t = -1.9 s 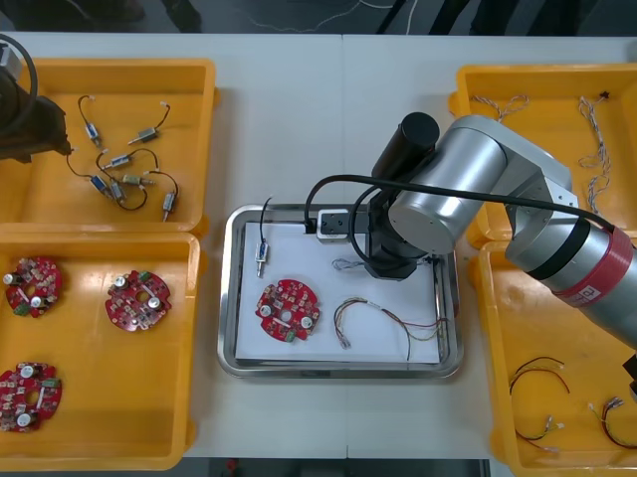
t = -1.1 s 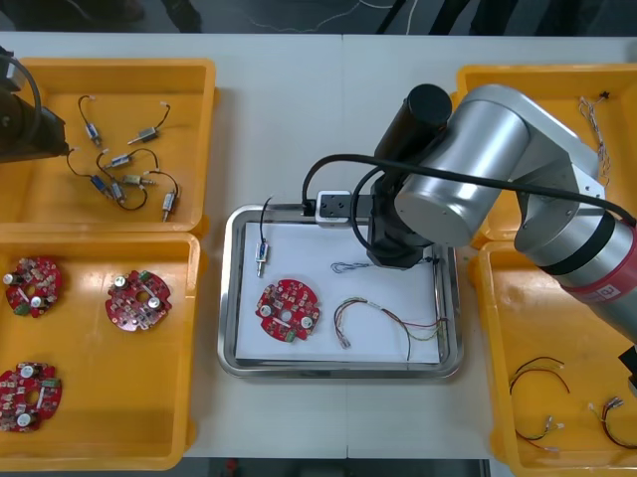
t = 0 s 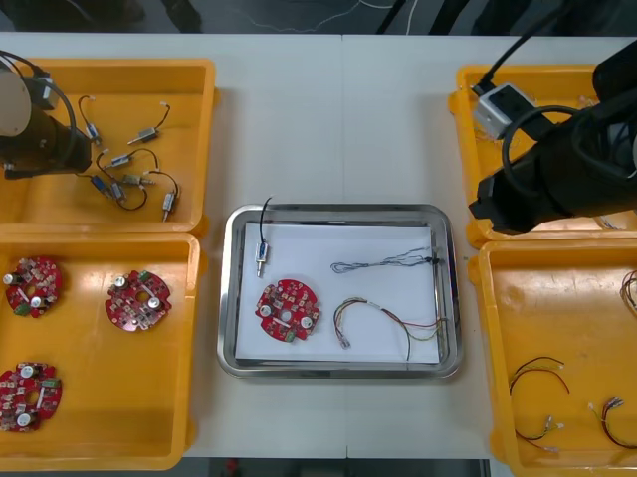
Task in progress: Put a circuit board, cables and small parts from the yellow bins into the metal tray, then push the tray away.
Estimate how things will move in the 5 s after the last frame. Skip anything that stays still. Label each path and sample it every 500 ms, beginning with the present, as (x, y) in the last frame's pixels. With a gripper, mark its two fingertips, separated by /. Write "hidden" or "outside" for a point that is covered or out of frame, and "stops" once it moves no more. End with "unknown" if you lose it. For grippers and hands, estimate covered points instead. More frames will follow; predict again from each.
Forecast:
blue solenoid with black lead: (97, 182) (95, 190) (89, 197) (79, 196) stops
robot's left gripper: (75, 167)/(74, 167) (77, 171)/(77, 171) (70, 178)/(70, 178) (56, 182)/(56, 182) (67, 181)/(39, 182) (59, 182)/(26, 185) (64, 175)/(31, 179) (82, 179)/(51, 188) (90, 191)/(60, 200) (105, 198)/(76, 207) (107, 202)/(83, 208)
robot's right gripper: (477, 212)/(507, 193) (561, 223)/(596, 213) (604, 251)/outside (622, 286)/outside (629, 295)/outside (629, 292)/outside (623, 282)/outside stops

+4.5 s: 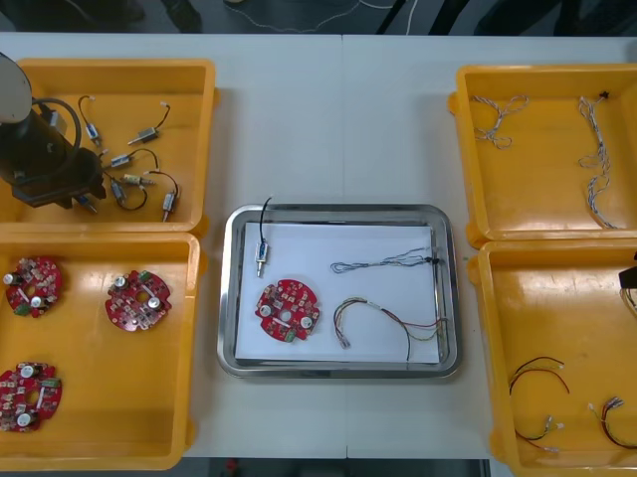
blue solenoid with black lead: (81, 198) (81, 193) (82, 188) (83, 184) (108, 177) (133, 170) (176, 178) (217, 183) (263, 198) hidden hidden
robot's left gripper: (105, 198)/(76, 207) (107, 202)/(83, 208) (100, 204)/(91, 207) (95, 190)/(85, 193) (95, 166)/(84, 167) (141, 173)/(129, 176) (183, 183)/(172, 186) (222, 184)/(211, 187) (269, 198)/(258, 200) (282, 251)/(271, 253) (293, 249)/(283, 252)

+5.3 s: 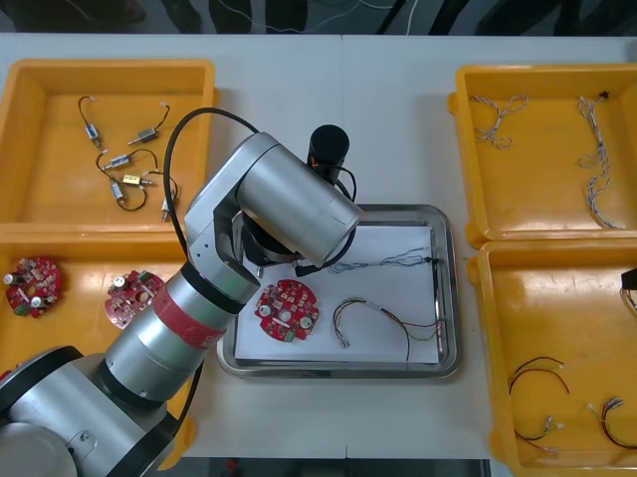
robot's left gripper: (300, 247)/(277, 252) (303, 243)/(272, 250) (272, 231)/(239, 240) (210, 188)/(177, 202) (155, 168)/(122, 184) (101, 194)/(64, 200) (60, 262)/(20, 271) (46, 281)/(6, 286) (52, 271)/(13, 276) stops
robot's right gripper: (623, 283)/outside (623, 283)/outside (624, 283)/outside (625, 284)/outside (625, 284)/outside (626, 285)/outside (626, 286)/outside (626, 286)/outside (618, 282)/outside (525, 263)/(558, 253) (428, 289)/(454, 267)

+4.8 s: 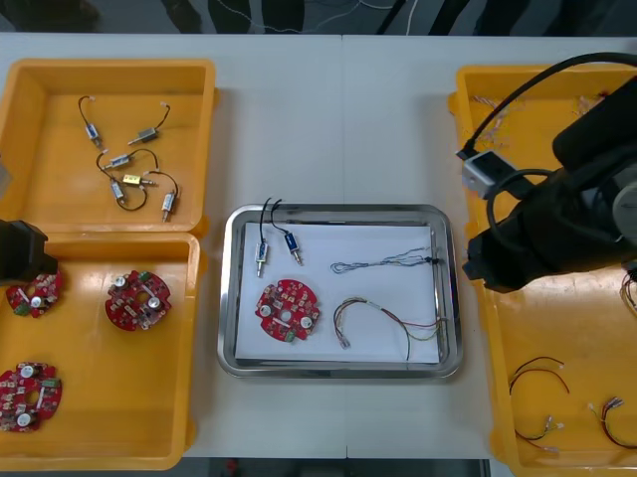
grey twisted cable: (386, 260) (386, 260) hidden hidden (386, 260) (386, 260) (386, 260) (393, 264) (390, 258) (387, 243) (390, 220)
blue solenoid with black lead: (289, 238) (289, 238) (289, 238) (289, 238) (289, 238) (289, 238) (289, 238) (298, 234) (293, 233) (290, 224) (294, 203)
metal tray: (340, 291) (340, 291) (340, 291) (340, 291) (340, 291) (340, 291) (340, 291) (345, 291) (343, 287) (343, 274) (346, 250)
red circuit board: (288, 310) (288, 310) (288, 310) (288, 310) (288, 310) (288, 310) (288, 310) (292, 305) (291, 305) (292, 296) (296, 272)
multicoloured wire harness: (387, 325) (387, 325) (387, 325) hidden (387, 325) (387, 325) (387, 325) (390, 327) (390, 322) (390, 307) (393, 282)
silver solenoid with black lead: (262, 248) (262, 248) (262, 248) (262, 248) (262, 248) (262, 248) (262, 248) (270, 242) (265, 243) (262, 237) (267, 215)
robot's right gripper: (466, 272)/(495, 254) (386, 313)/(408, 285) (353, 344)/(361, 307) (339, 372)/(343, 335) (340, 386)/(343, 349) (335, 391)/(340, 355) (336, 387)/(341, 352) (342, 376)/(343, 366) (344, 375)/(345, 364) (348, 362)/(348, 352) (354, 324)/(353, 315)

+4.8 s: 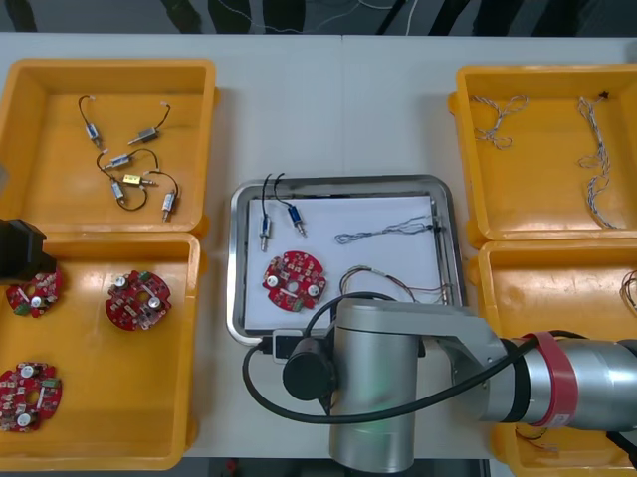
grey twisted cable: (389, 229) (391, 208) (393, 187) (394, 166) (390, 149) (387, 134) (386, 120) (385, 110) (384, 101) (383, 95) hidden
blue solenoid with black lead: (293, 211) (295, 190) (298, 170) (301, 150) (299, 133) (297, 117) (298, 101) (298, 92) (298, 82) (298, 77) (298, 77)
metal tray: (345, 259) (348, 236) (351, 214) (353, 191) (350, 171) (347, 155) (345, 139) (344, 130) (343, 120) (342, 114) (342, 114)
red circuit board: (295, 281) (298, 258) (301, 235) (304, 212) (301, 192) (298, 174) (298, 158) (298, 149) (298, 139) (298, 133) hidden
multicoloured wire harness: (392, 292) (394, 268) (395, 244) (397, 220) (393, 201) (390, 192) hidden hidden hidden (385, 144) hidden
silver solenoid with black lead: (266, 224) (269, 203) (272, 183) (275, 162) (273, 143) (271, 127) (272, 111) (272, 102) (273, 92) (273, 86) (273, 86)
robot's right gripper: (351, 340)/(351, 331) (358, 300)/(358, 292) (363, 275)/(363, 267) (360, 261)/(360, 253) (354, 239)/(354, 231) (351, 218)/(351, 211) (349, 199)/(349, 192) (343, 184)/(344, 177) (345, 174)/(345, 167) (342, 190)/(344, 160) (329, 196)/(333, 162)

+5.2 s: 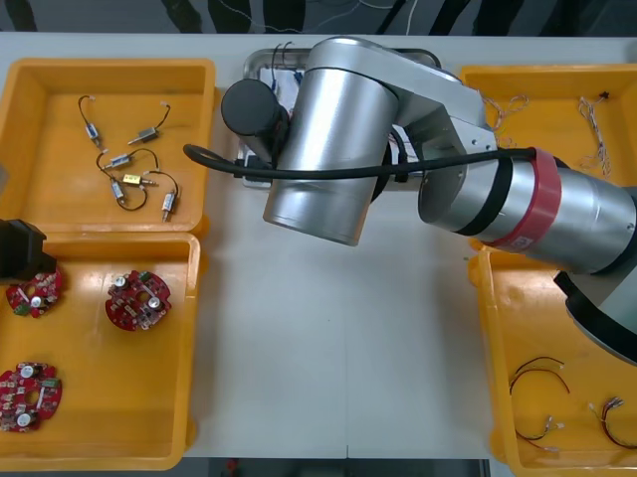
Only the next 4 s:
robot's right gripper: (333, 208)/(339, 172) (344, 221)/(358, 183) (431, 200)/(458, 173) (525, 212)/(560, 203) (591, 234)/(630, 232) (612, 267)/outside (607, 273)/outside stops

